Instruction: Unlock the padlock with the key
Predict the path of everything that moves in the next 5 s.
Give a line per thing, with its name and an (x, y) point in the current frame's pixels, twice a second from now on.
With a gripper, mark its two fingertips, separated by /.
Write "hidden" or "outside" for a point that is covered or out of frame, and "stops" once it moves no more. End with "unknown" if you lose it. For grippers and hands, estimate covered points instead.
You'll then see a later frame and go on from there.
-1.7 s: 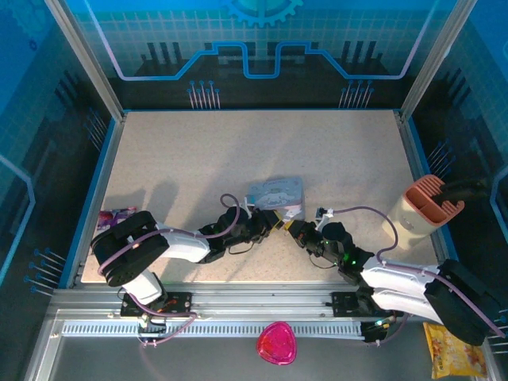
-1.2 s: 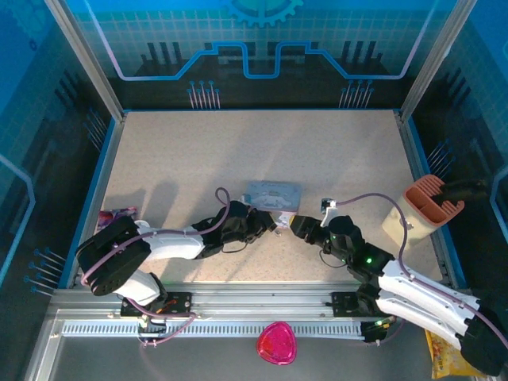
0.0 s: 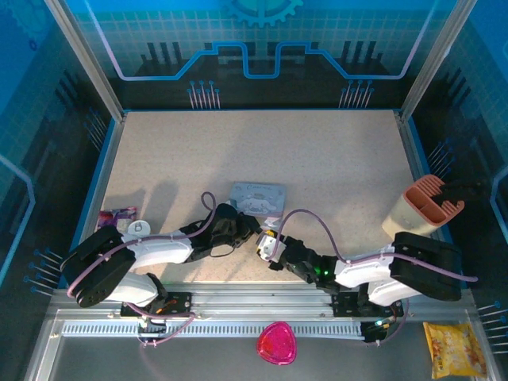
robot's left gripper: (258, 226)/(259, 225) (258, 226)/(259, 224) (257, 226)/(259, 224) (257, 226)/(258, 224) (256, 225)/(258, 223) (257, 225)/(258, 223) (257, 224)/(258, 223) (259, 224)/(262, 221) (253, 227)/(262, 219) (212, 204)/(229, 193) (223, 200)/(244, 195)
robot's right gripper: (260, 244)/(265, 234) (262, 240)/(267, 233) (262, 238)/(266, 233) (262, 236)/(264, 233) (262, 234)/(264, 232) (262, 234)/(263, 232) (263, 233)/(263, 233) (265, 233)/(266, 233) (267, 233)/(267, 232) stops

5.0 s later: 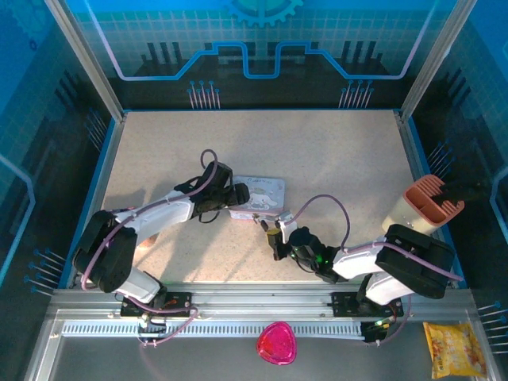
small black padlock: (262, 222) (266, 221) (270, 221) (274, 220) (274, 220) (273, 219) (273, 220) (274, 220) (276, 218) (284, 215) (297, 210)
small silver key with ring: (268, 231) (271, 231) (274, 230) (276, 230) (276, 230) (274, 231) (273, 232) (273, 232) (272, 228) (279, 224) (291, 221)
robot's left gripper: (223, 199)/(244, 195) (232, 205)/(250, 200) (241, 209)/(258, 203) (241, 210)/(258, 204) (241, 210)/(258, 204) (241, 211)/(257, 205) (241, 211)/(257, 205) (245, 214)/(261, 207) (246, 215)/(262, 207) (245, 214)/(262, 207) (241, 207)/(258, 199)
robot's right gripper: (269, 232)/(270, 232) (278, 225)/(278, 225) (283, 224)/(283, 224) (282, 227)/(288, 226) (273, 222)/(283, 220) (270, 218)/(277, 216) (269, 217)/(272, 217) (273, 219)/(275, 219) (277, 214)/(279, 215) (278, 208)/(280, 210) (296, 205)/(298, 206)

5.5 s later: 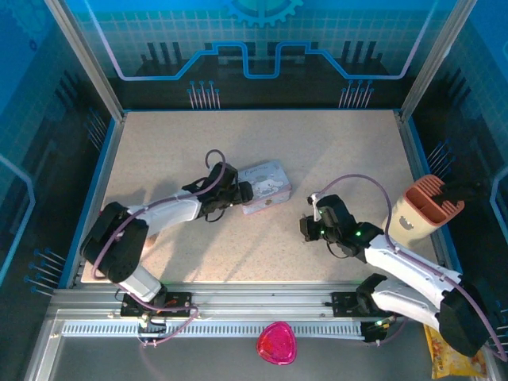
small black padlock: (304, 226) (306, 235) (308, 239) (309, 242) stops
small silver key with ring: (306, 238) (308, 247) (309, 251) (311, 253) stops
robot's left gripper: (226, 196)/(247, 192) (189, 200)/(215, 197) (169, 203)/(198, 198) (166, 203)/(194, 197) (164, 203)/(193, 196) (163, 202)/(191, 195) (159, 193)/(188, 188) (155, 187)/(186, 184) (160, 186)/(189, 186) (163, 182)/(191, 183) (163, 176)/(189, 175)
robot's right gripper: (302, 222)/(305, 222) (304, 234)/(307, 233) (304, 236)/(307, 235) (305, 241)/(308, 241) (303, 241)/(316, 238) (302, 227)/(326, 220) (310, 203)/(340, 192) (313, 206)/(340, 193) (316, 201)/(342, 189) (320, 194)/(347, 184) (322, 188)/(348, 181)

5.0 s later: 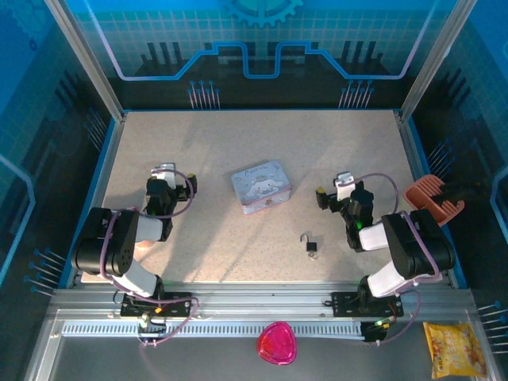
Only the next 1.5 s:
robot's right gripper: (322, 188)/(348, 180) (331, 175)/(359, 173) stops

